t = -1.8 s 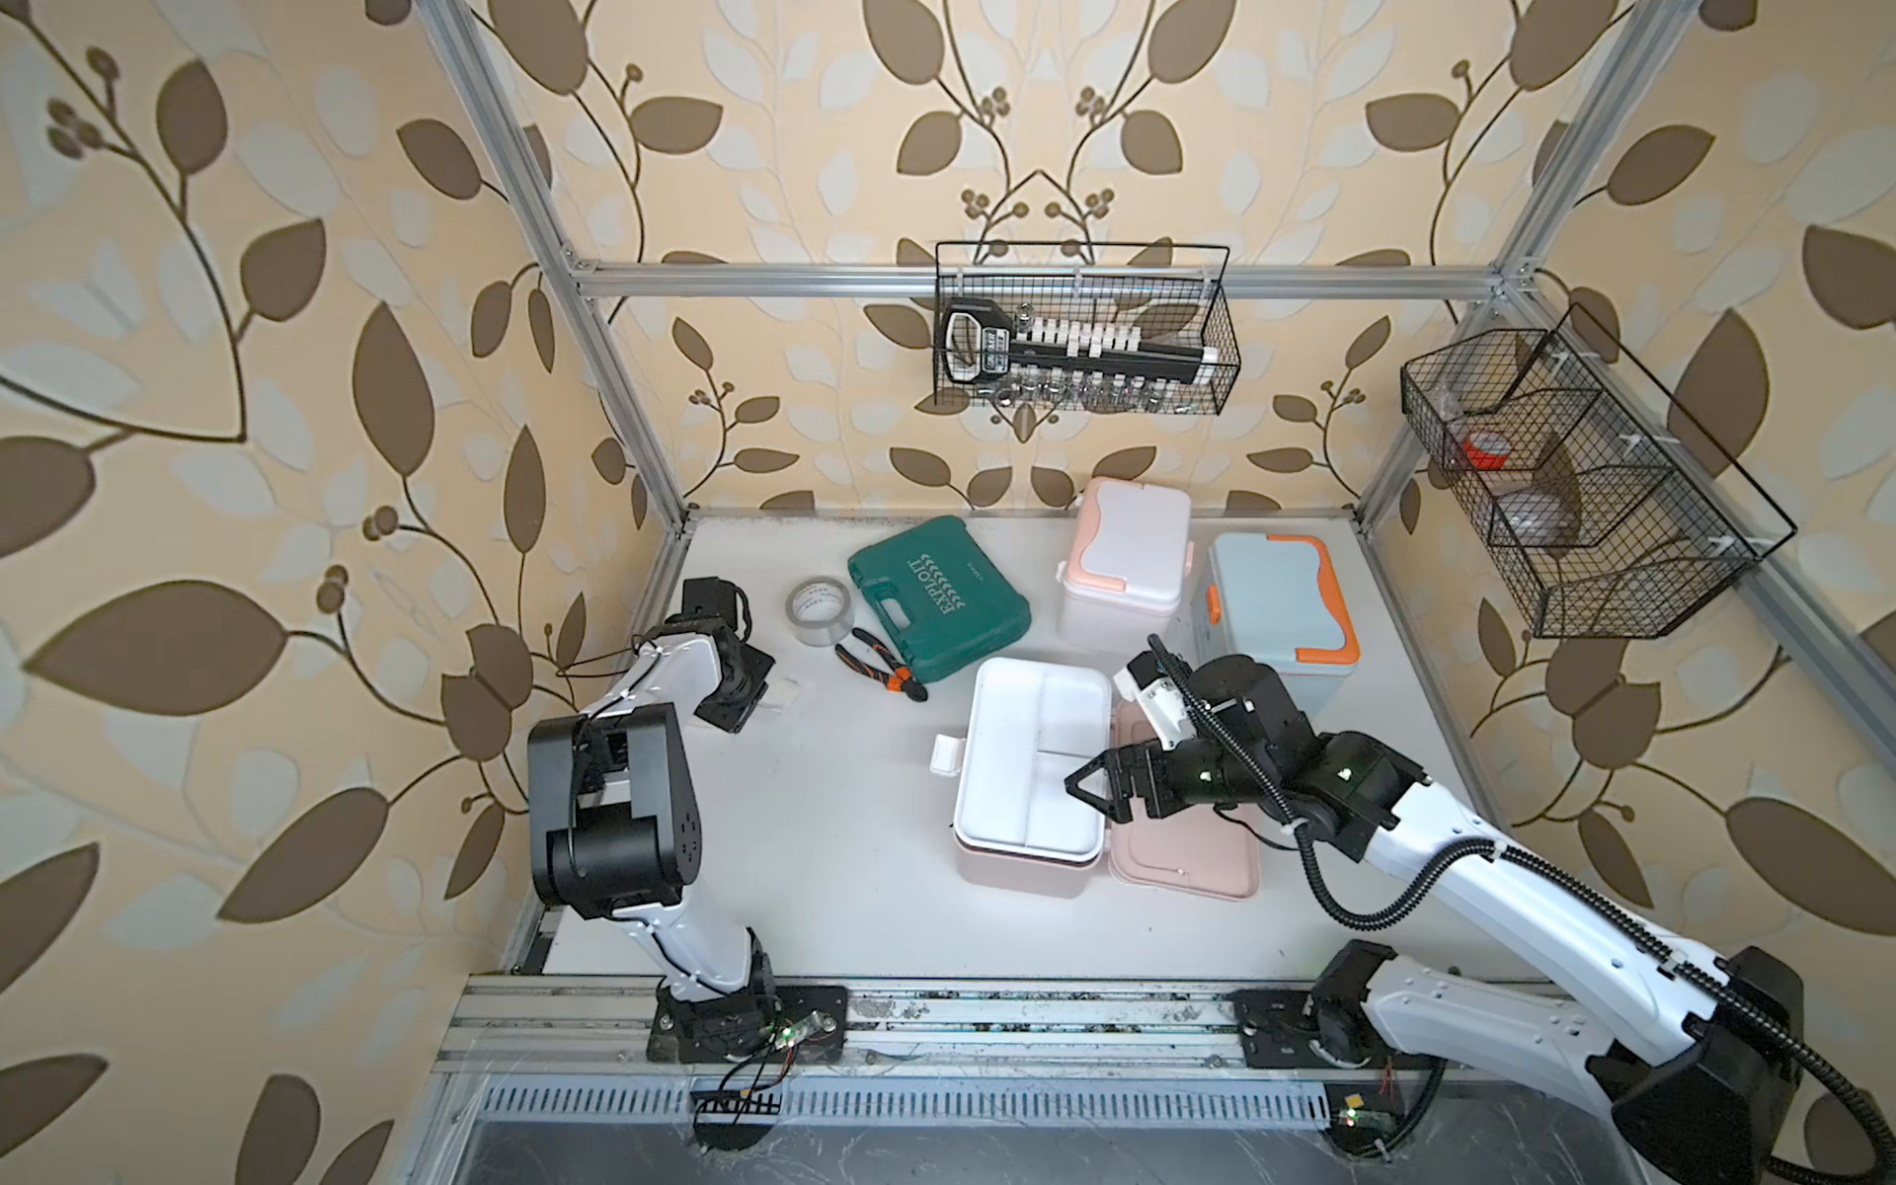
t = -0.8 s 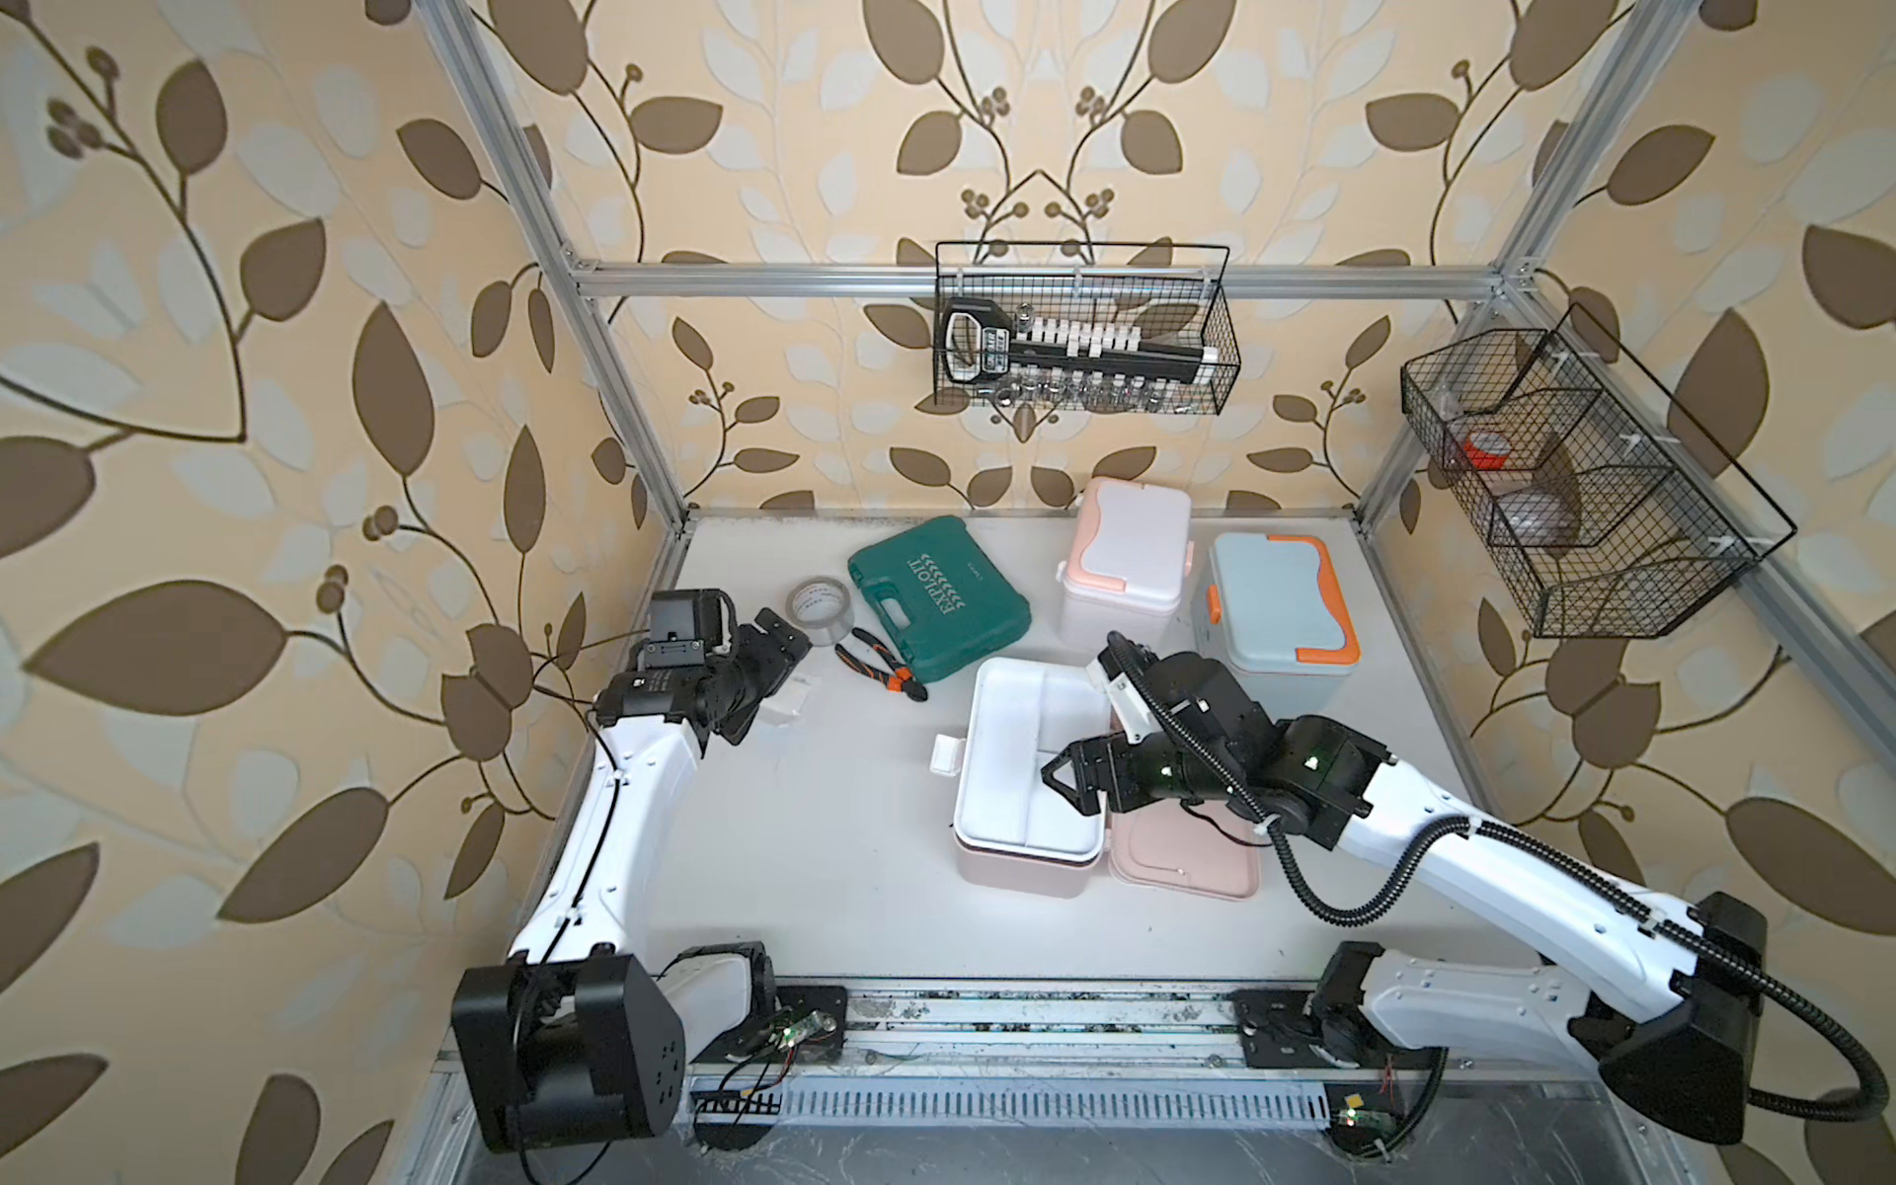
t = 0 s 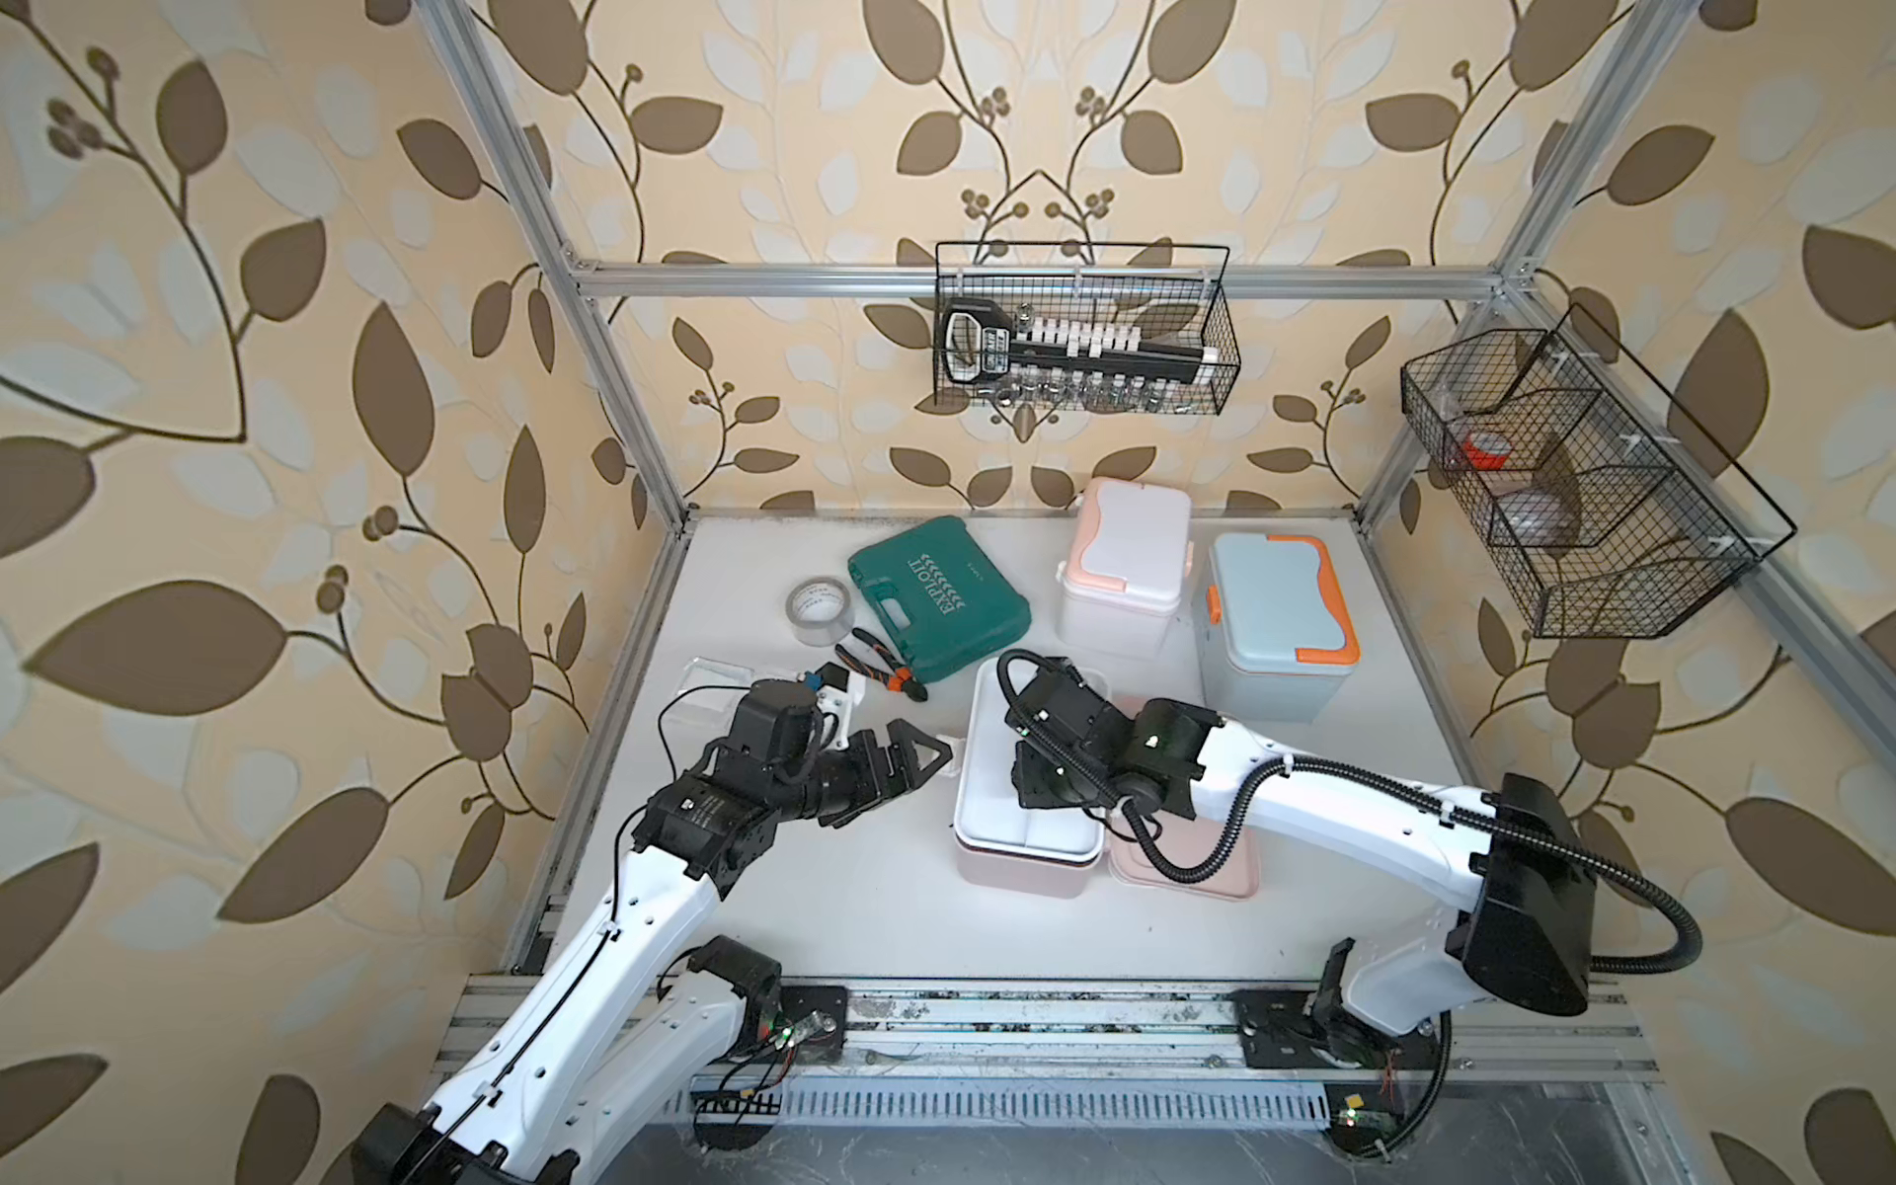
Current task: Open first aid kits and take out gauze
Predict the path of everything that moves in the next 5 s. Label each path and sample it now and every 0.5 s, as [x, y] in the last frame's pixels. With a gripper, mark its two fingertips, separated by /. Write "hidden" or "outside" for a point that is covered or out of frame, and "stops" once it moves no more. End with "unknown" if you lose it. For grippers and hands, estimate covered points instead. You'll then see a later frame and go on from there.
white divided tray: [1034, 761] [1028, 755] [1026, 748] [1032, 732] [1060, 695] [1130, 674] [1199, 653] [1170, 671] [1072, 720] [1028, 750] [1027, 760]
robot's left gripper: [894, 781]/[948, 752] [913, 790]/[964, 762] [906, 785]/[956, 760] [894, 781]/[947, 756] [869, 737]/[928, 715] [791, 707]/[861, 693] [803, 714]/[877, 693] [864, 728]/[929, 704] [867, 764]/[928, 735] [850, 768]/[912, 739] [849, 769]/[912, 740]
robot's right gripper: [1015, 777]/[1047, 776] [1015, 763]/[1032, 762] [1028, 755]/[1030, 755] [1032, 747]/[1035, 747] [1064, 699]/[1067, 698] [1277, 631]/[1279, 631] [1291, 652]/[1293, 652] [1170, 668]/[1172, 668] [1018, 743]/[1020, 743] [1029, 758]/[1032, 758] [1027, 774]/[1030, 774]

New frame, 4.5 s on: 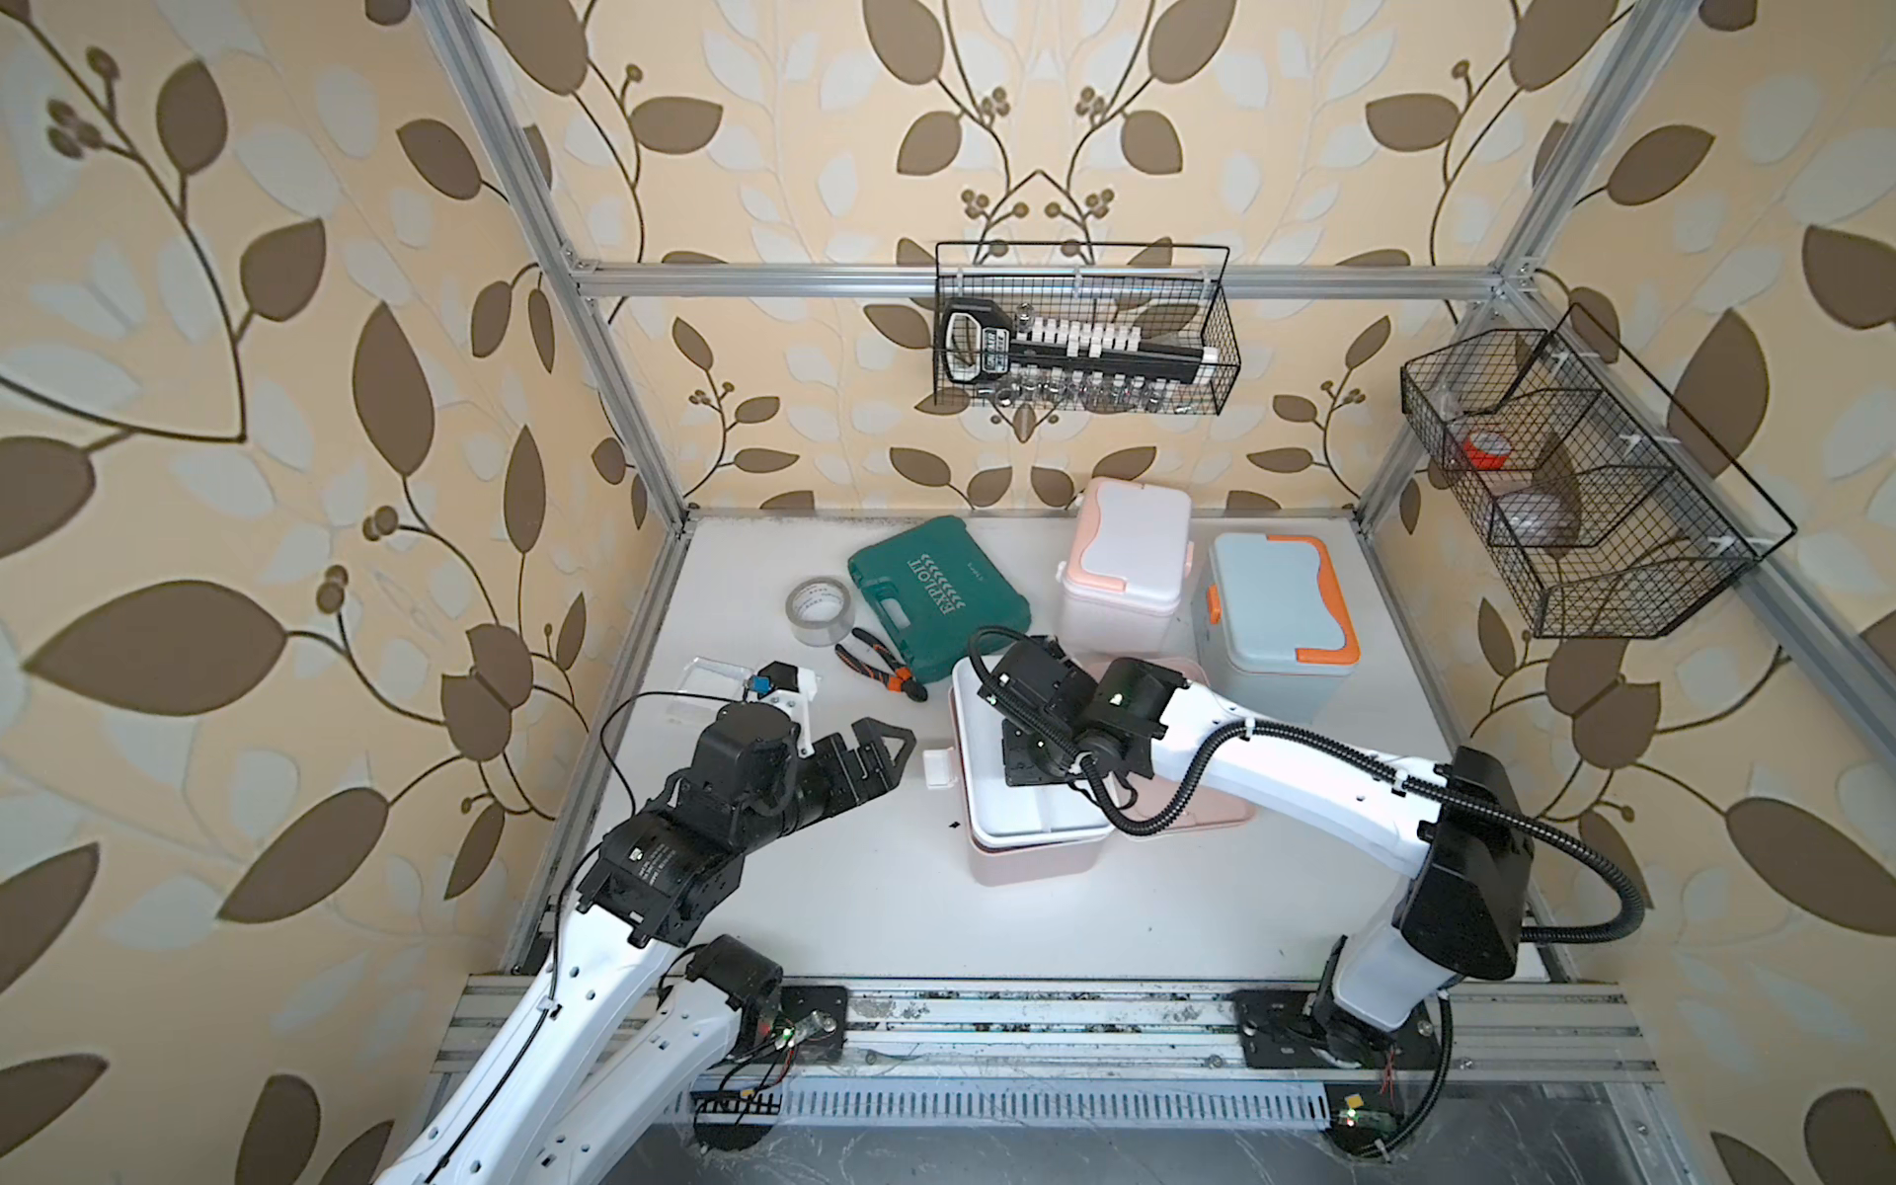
pink first aid box with hinged lid: [1093, 767] [1090, 772] [1088, 781] [1081, 788] [1081, 788] [1081, 788] [1081, 788] [1081, 788] [1077, 773] [1064, 767] [1045, 767]
robot's left gripper: [850, 768]/[912, 739] [849, 769]/[912, 740] [849, 770]/[912, 741] [852, 772]/[915, 745] [851, 728]/[916, 708] [872, 760]/[941, 739] [939, 802]/[1018, 800] [989, 790]/[1069, 791] [1002, 788]/[1080, 789] stops
robot's right gripper: [1029, 758]/[1032, 758] [1027, 774]/[1030, 774] [1016, 785]/[1019, 785] [973, 776]/[1046, 776] [1092, 677]/[1165, 685] [1184, 691]/[1236, 725] [1175, 732]/[1225, 767] [1159, 738]/[1200, 772] [1171, 698]/[1204, 726] [1121, 709]/[1149, 714] [1072, 738]/[1108, 732]

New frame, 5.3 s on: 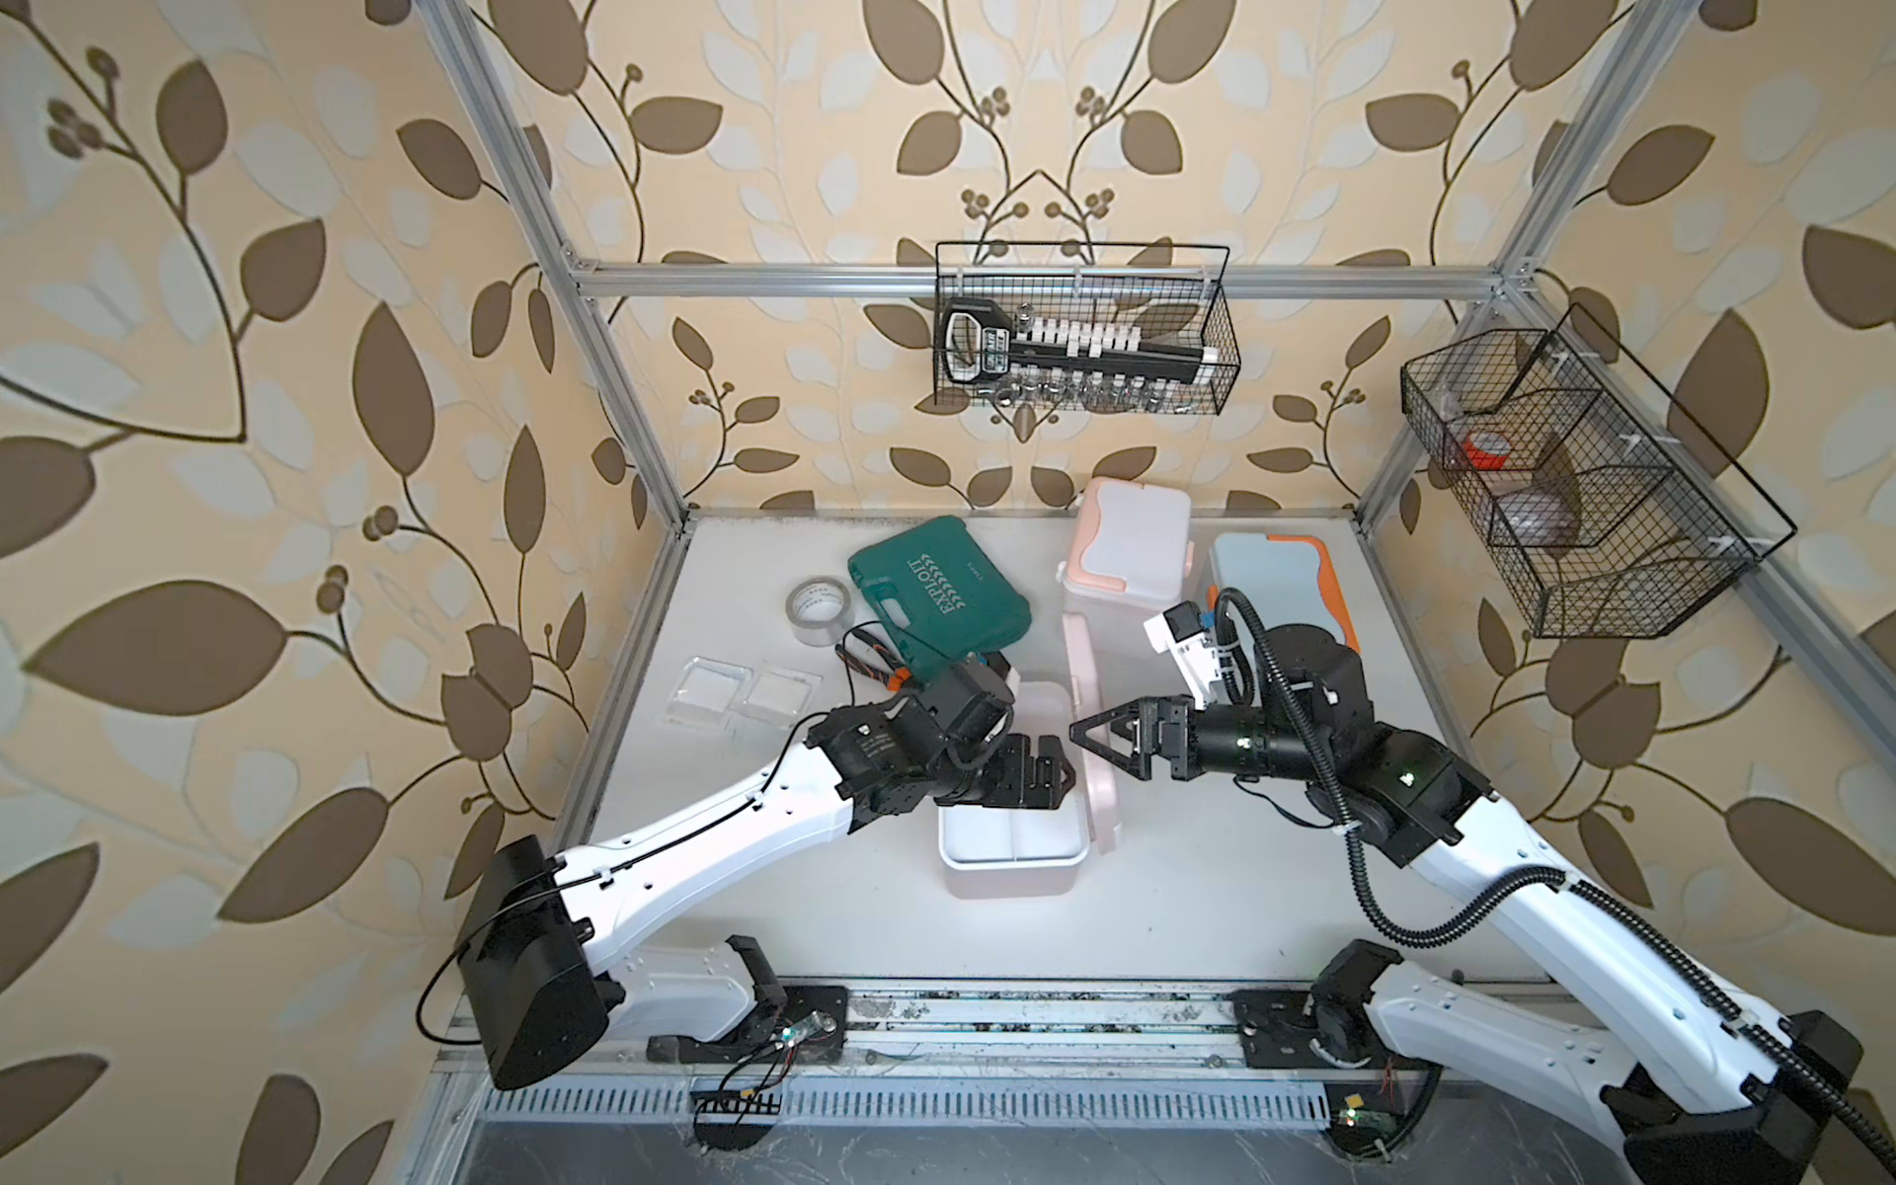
robot's left gripper: [996, 778]/[1072, 779] [900, 763]/[980, 761] [831, 772]/[916, 761] [811, 771]/[894, 750] [838, 765]/[902, 725] [887, 769]/[918, 717] [922, 766]/[943, 714] [925, 766]/[947, 717] [924, 772]/[945, 722] stops
robot's right gripper: [1072, 732]/[1110, 726] [1057, 732]/[1093, 724] [1033, 745]/[1071, 733] [989, 782]/[1030, 763] [990, 772]/[1048, 753] [988, 768]/[1014, 755] stops

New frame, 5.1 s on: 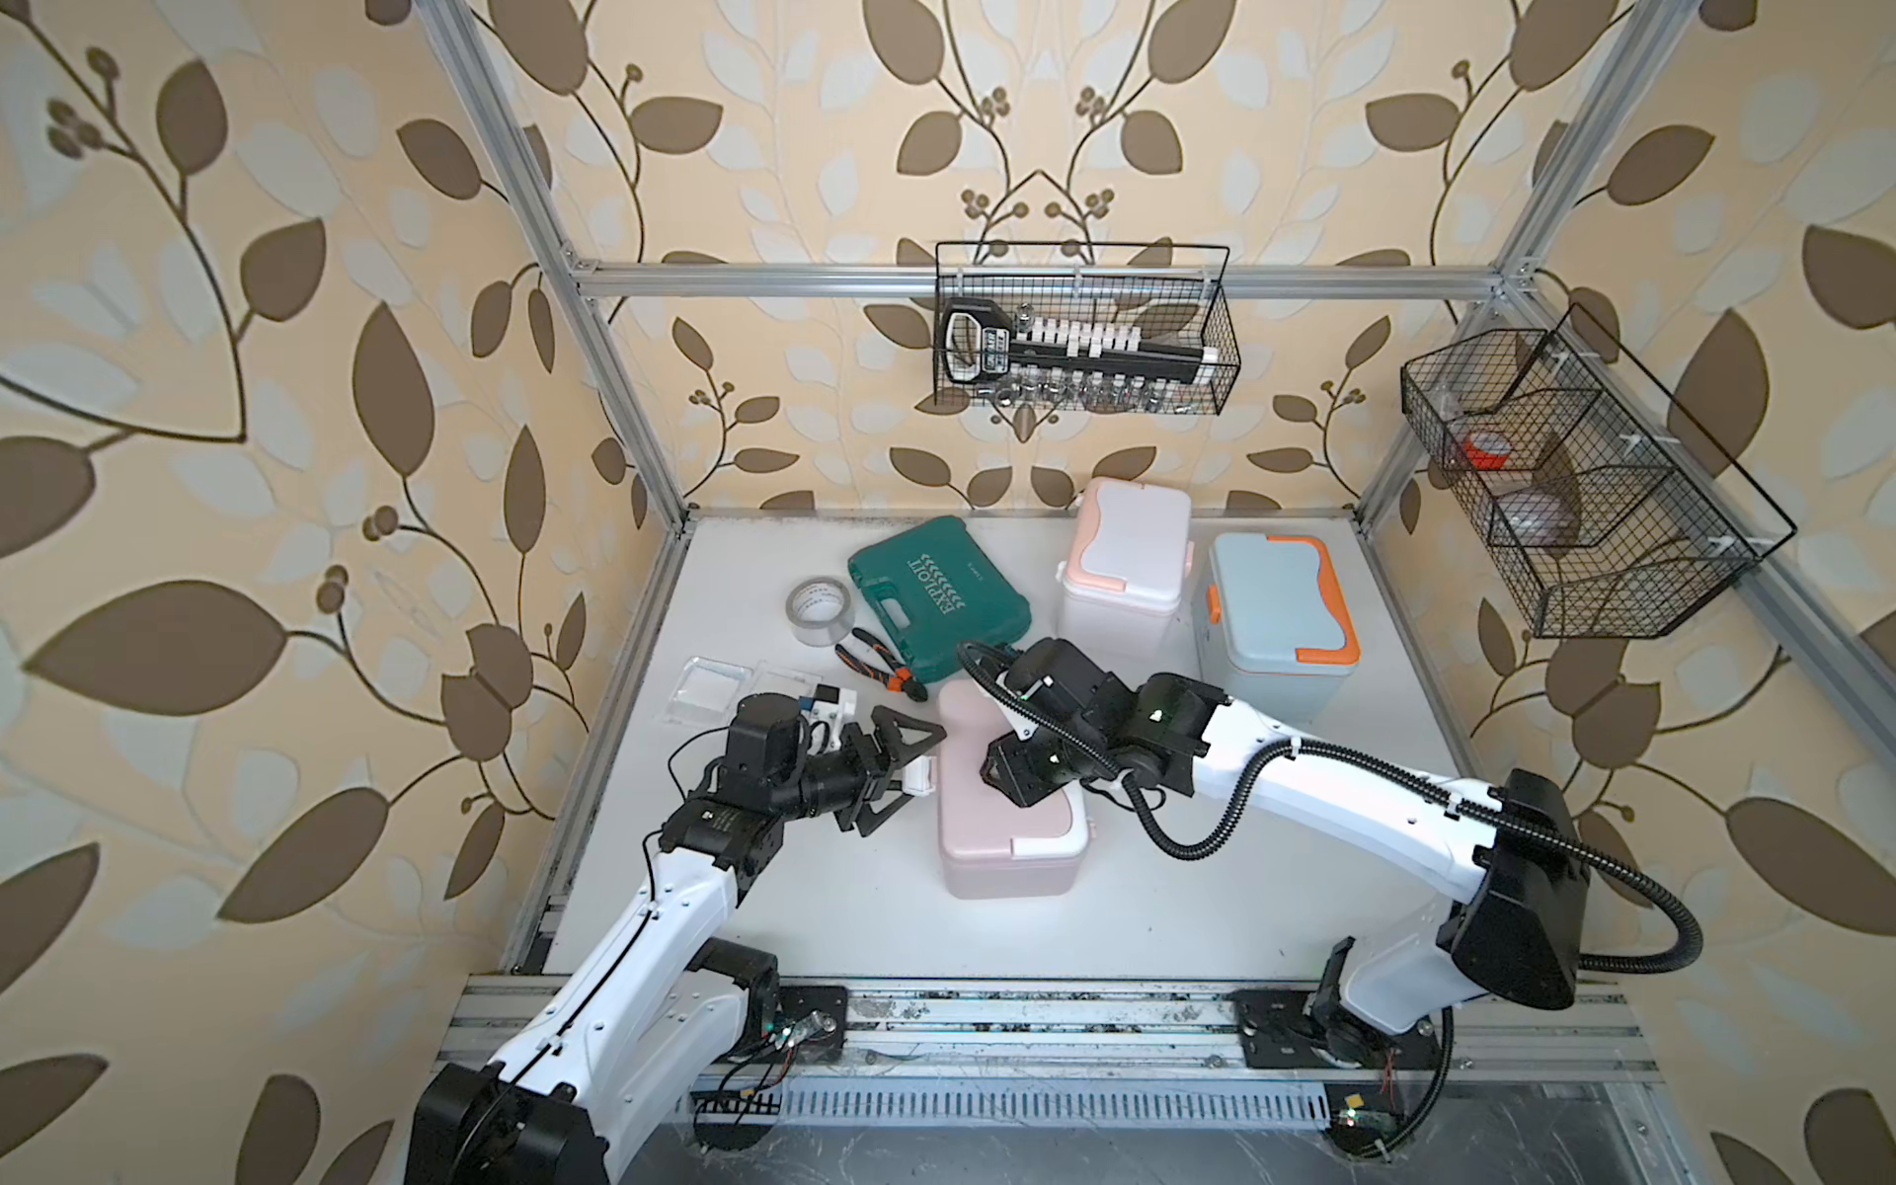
pink first aid box with hinged lid: [1013, 785] [1013, 785] [1014, 785] [1018, 785] [1028, 782] [1028, 782] [1055, 777] [1135, 761] [1140, 763] [1150, 766] [1170, 765]
robot's left gripper: [916, 786]/[943, 733] [912, 782]/[941, 730] [922, 778]/[950, 727] [929, 775]/[959, 724] [943, 767]/[973, 717] [915, 786]/[963, 747] [985, 798]/[1046, 773] [1068, 793]/[1135, 782] [1027, 749]/[1094, 736] [1054, 779]/[1121, 769] [1118, 799]/[1188, 796]
robot's right gripper: [984, 777]/[1009, 763] [984, 777]/[1008, 764] [982, 777]/[1006, 764] [979, 778]/[1002, 765] [975, 779]/[1003, 764] [1006, 761]/[1076, 728] [1083, 713]/[1158, 705] [1156, 681]/[1233, 692] [1139, 679]/[1200, 688] [1152, 743]/[1198, 749] [1197, 742]/[1251, 756]

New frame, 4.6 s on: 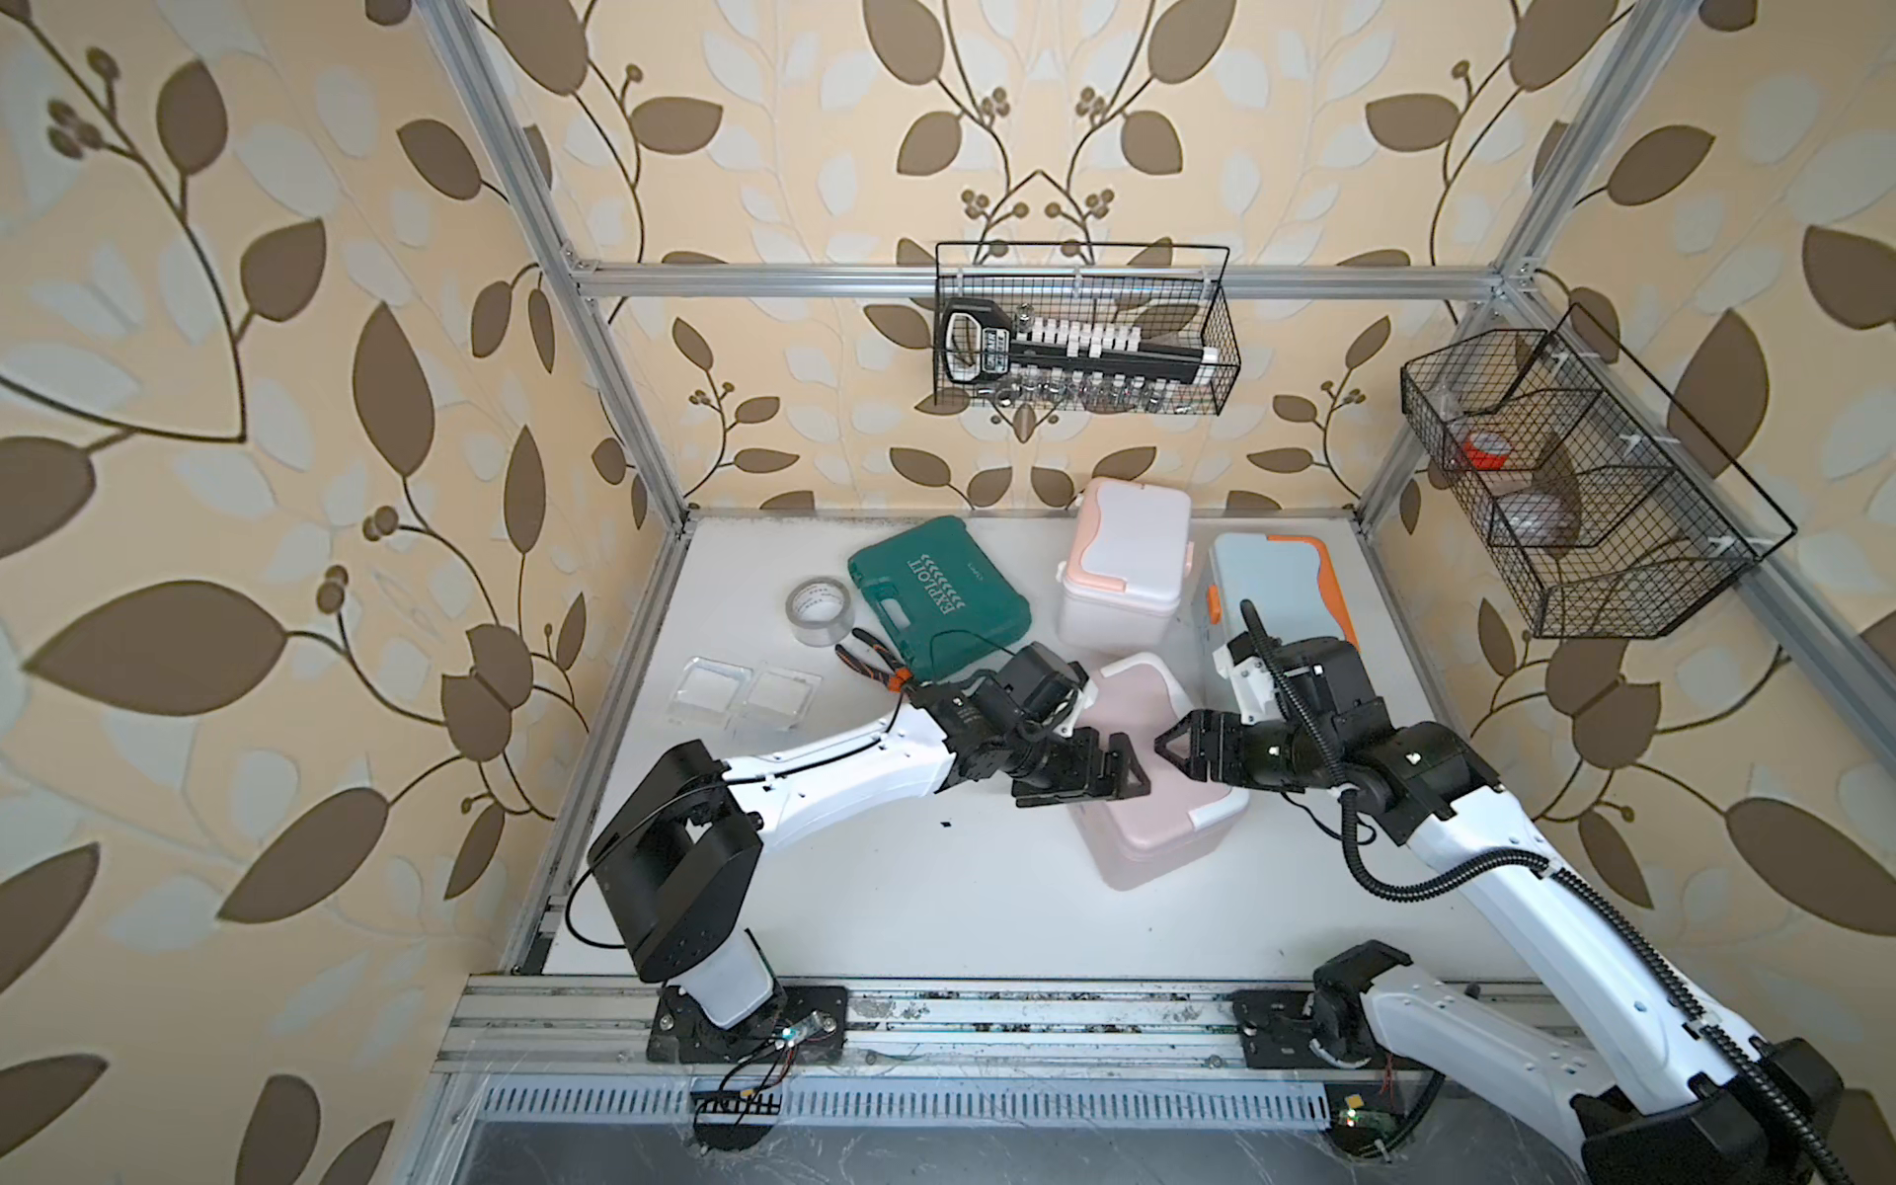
pink first aid box with hinged lid: [1152, 767] [1176, 764] [1176, 764] [1205, 771] [1276, 778] [1333, 783] [1352, 785] [1373, 776] [1394, 767] stops
robot's left gripper: [1079, 796]/[1148, 789] [1100, 783]/[1171, 780] [1055, 676]/[1120, 668] [1097, 731]/[1163, 728] [1171, 752]/[1240, 752] [1209, 756]/[1279, 759] [1125, 707]/[1198, 709] [1044, 670]/[1116, 664] [1012, 602]/[1080, 590] [1029, 546]/[1089, 532] [1046, 560]/[1100, 545]
robot's right gripper: [1157, 745]/[1203, 753] [1215, 726]/[1273, 744] [1197, 720]/[1257, 737] [1123, 864]/[1159, 865] [1167, 828]/[1219, 842] [1232, 803]/[1289, 831] [1171, 772]/[1217, 794] [1248, 722]/[1299, 758] [1216, 661]/[1259, 685] [1163, 580]/[1203, 600] [1146, 548]/[1193, 572]

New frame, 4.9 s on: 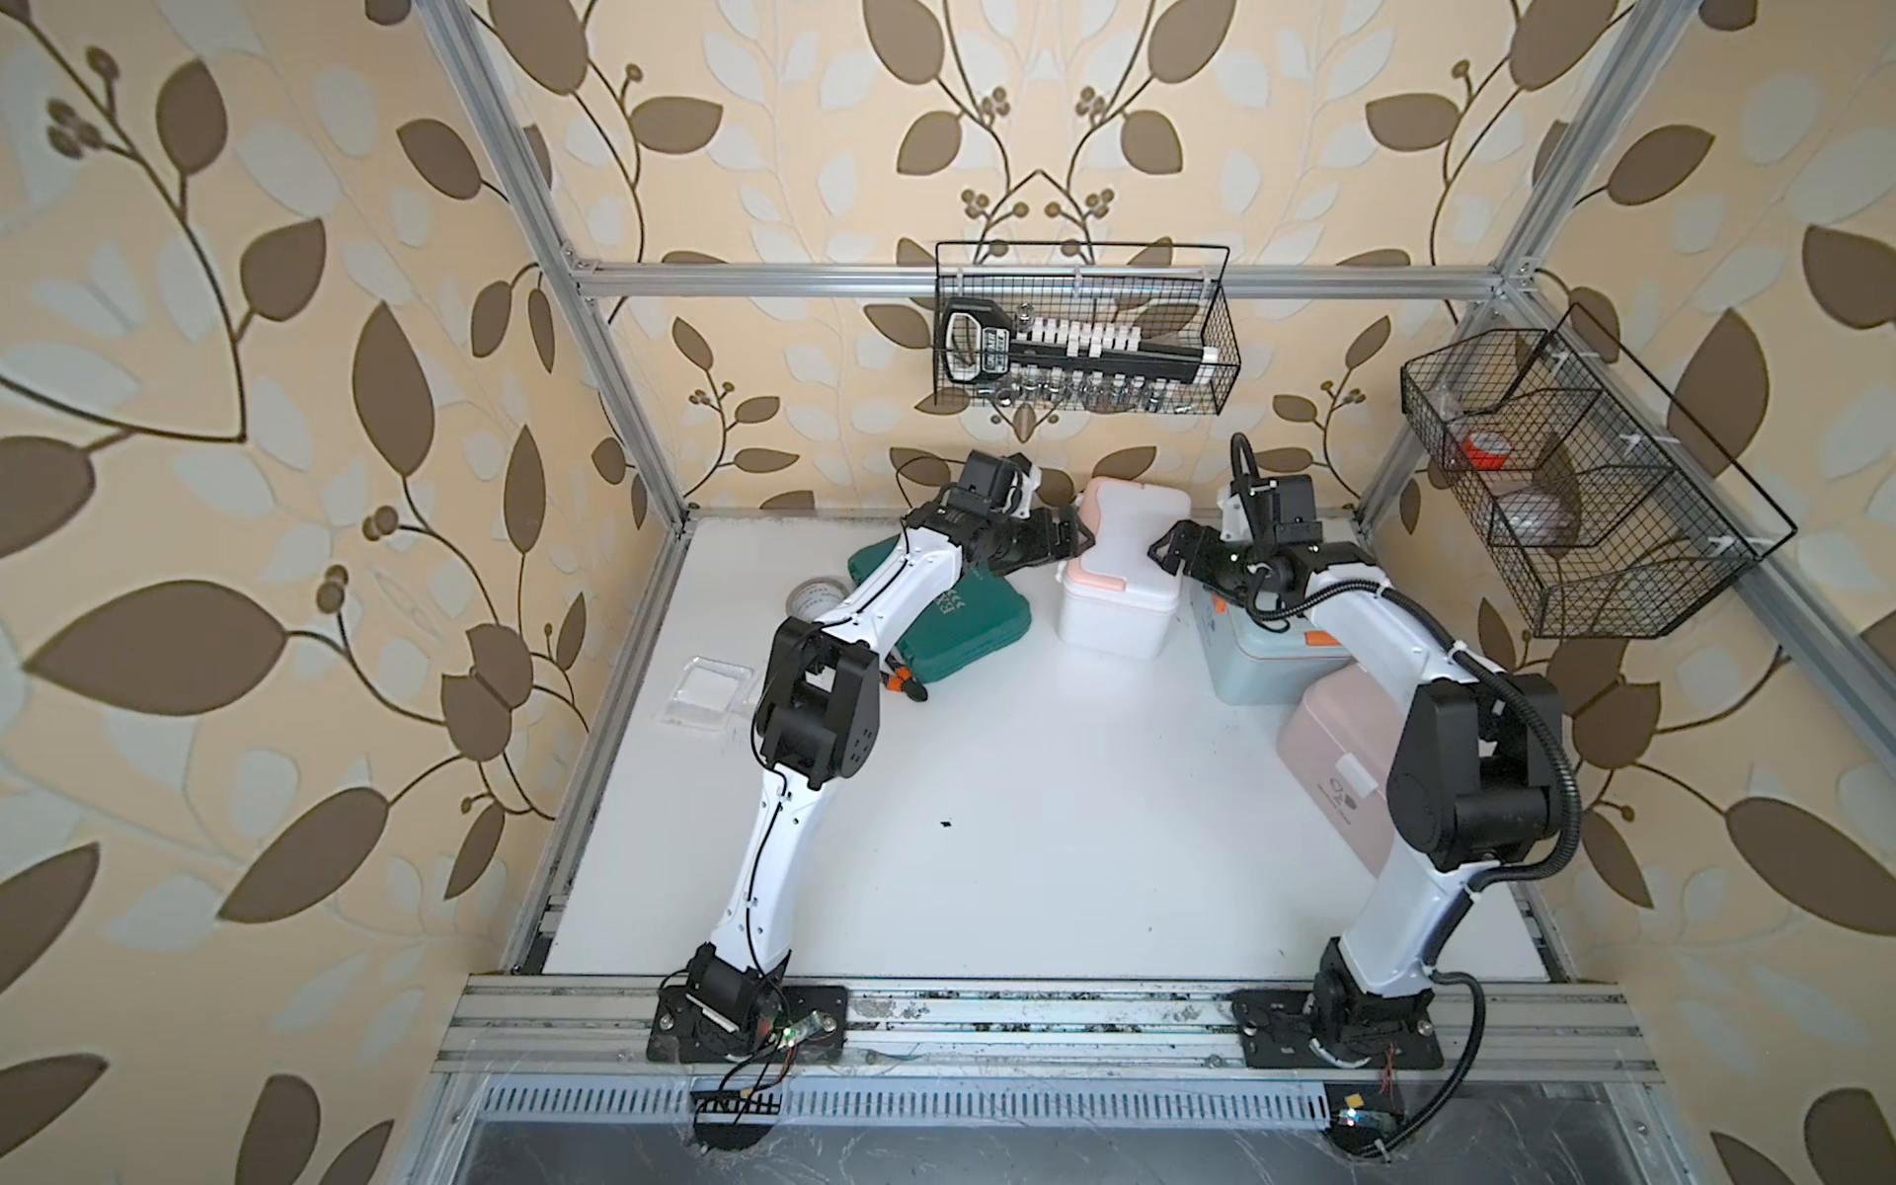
white first aid box with peach trim: [1126, 566] [1127, 600] [1122, 646] [1087, 721] [1051, 726] [1046, 726] [1046, 726] [1051, 709] [1052, 703] [1049, 709] [1037, 733]
robot's left gripper: [1042, 555]/[1096, 540] [1068, 591]/[1122, 576] [1070, 671]/[1134, 663] [1019, 752]/[1087, 746] [933, 747]/[1000, 734] [929, 799]/[995, 781] [988, 816]/[1056, 800] [980, 762]/[1043, 736] [947, 730]/[1007, 700] [983, 774]/[1046, 750] [951, 727]/[1010, 693]
robot's right gripper: [1152, 550]/[1200, 574] [1134, 571]/[1176, 591] [1139, 660]/[1187, 675] [1103, 757]/[1159, 762] [1007, 840]/[1064, 827] [1043, 711]/[1097, 704] [1093, 593]/[1143, 606] [1094, 686]/[1141, 692] [1118, 698]/[1171, 706] [1073, 596]/[1115, 603] [1082, 721]/[1124, 718]

